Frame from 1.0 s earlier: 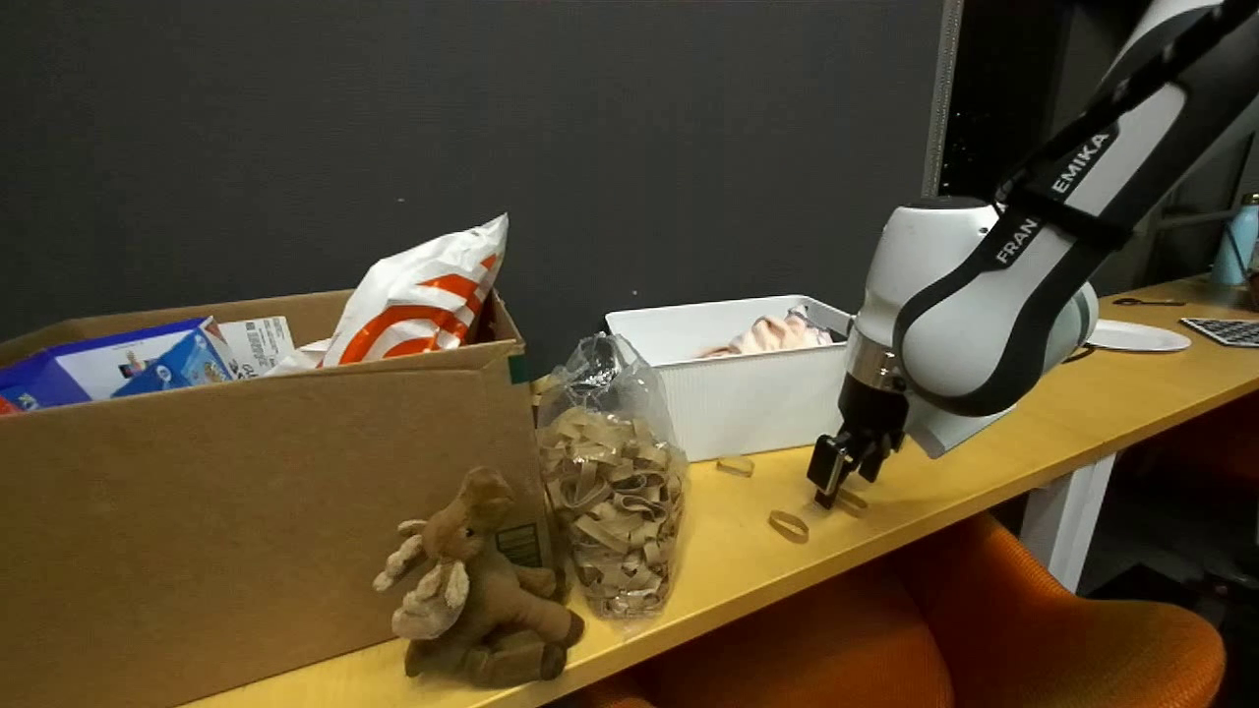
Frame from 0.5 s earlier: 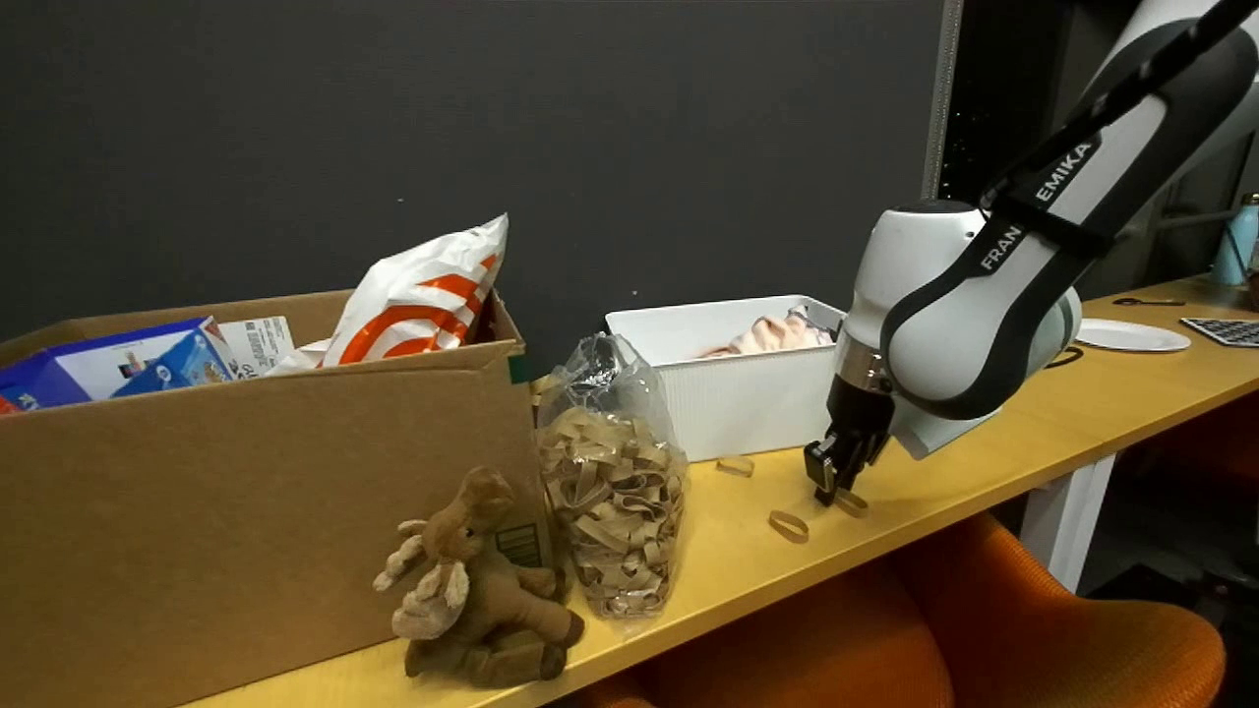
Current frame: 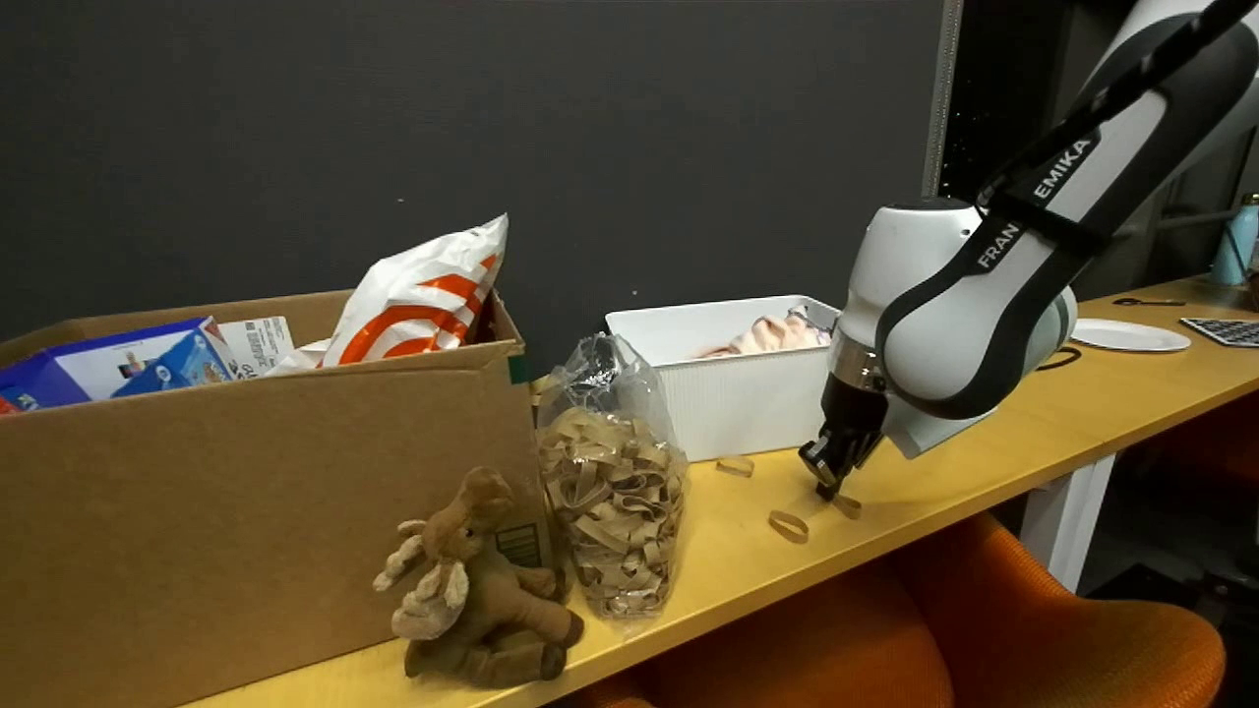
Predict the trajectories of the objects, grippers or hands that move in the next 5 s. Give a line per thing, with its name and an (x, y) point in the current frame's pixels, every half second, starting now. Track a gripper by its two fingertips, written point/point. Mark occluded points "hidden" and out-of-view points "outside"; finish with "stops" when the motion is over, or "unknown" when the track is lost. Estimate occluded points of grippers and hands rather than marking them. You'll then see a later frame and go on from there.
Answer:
tan rubber band: (844, 503) (807, 496) (798, 505) (794, 520) (795, 525) (789, 506) (755, 421) (711, 360) (670, 310) (647, 332) (631, 350)
tan rubber band: (789, 527) (789, 527) (789, 527) (787, 528) (781, 531) (777, 516) (748, 431) (702, 371) (660, 322) (640, 344) (625, 360)
gripper: (827, 493)/(826, 494) (783, 479)/(782, 480) (786, 488)/(778, 493) (799, 509)/(777, 521) (782, 523)/(780, 525) (779, 503)/(777, 504) (743, 416)/(742, 417) (680, 319)/(678, 320) (656, 304)/(654, 305) (628, 325)/(626, 326) (610, 345)/(608, 346)

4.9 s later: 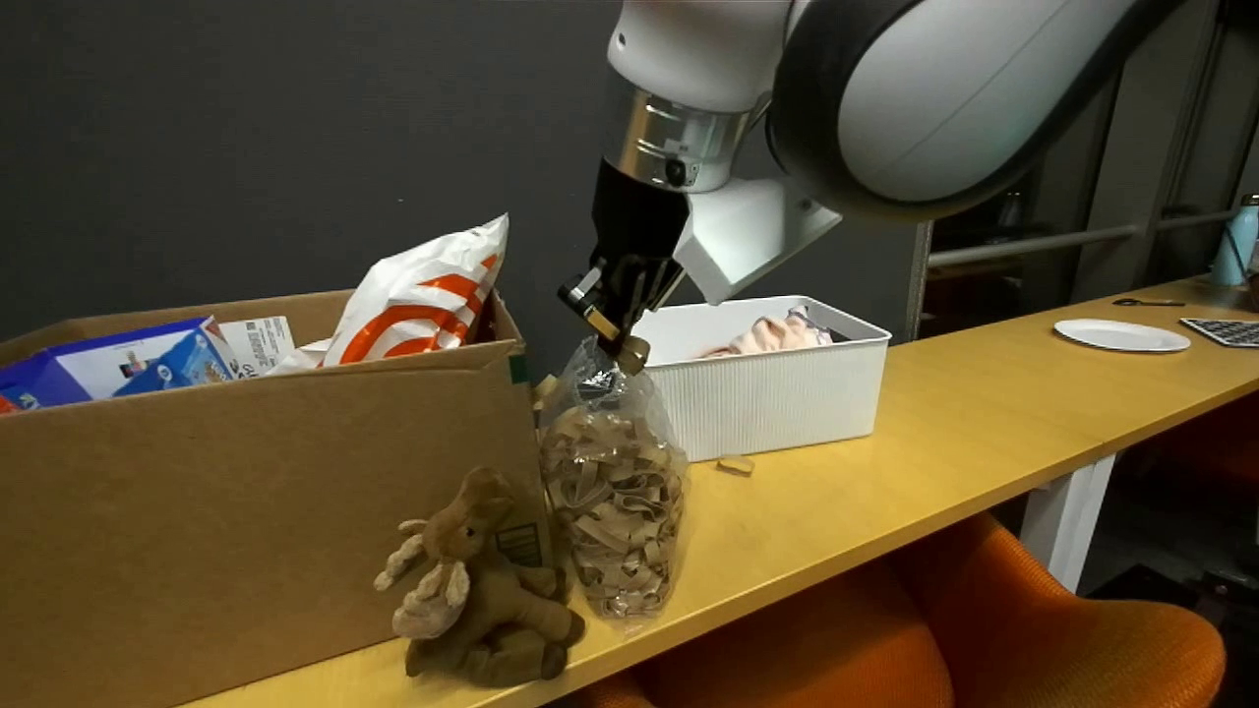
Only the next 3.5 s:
tan rubber band: (632, 350) (629, 351) (626, 352) (606, 362) (600, 397) (604, 425) stops
tan rubber band: (626, 360) (622, 361) (618, 362) (600, 373) (606, 421) stops
gripper: (612, 344)/(610, 345) (602, 349)/(600, 351) (606, 345)/(604, 346) (588, 354)/(587, 355) (589, 340)/(565, 359) (621, 294)/(564, 332) (730, 273)/(668, 305) (843, 289)/(780, 312)

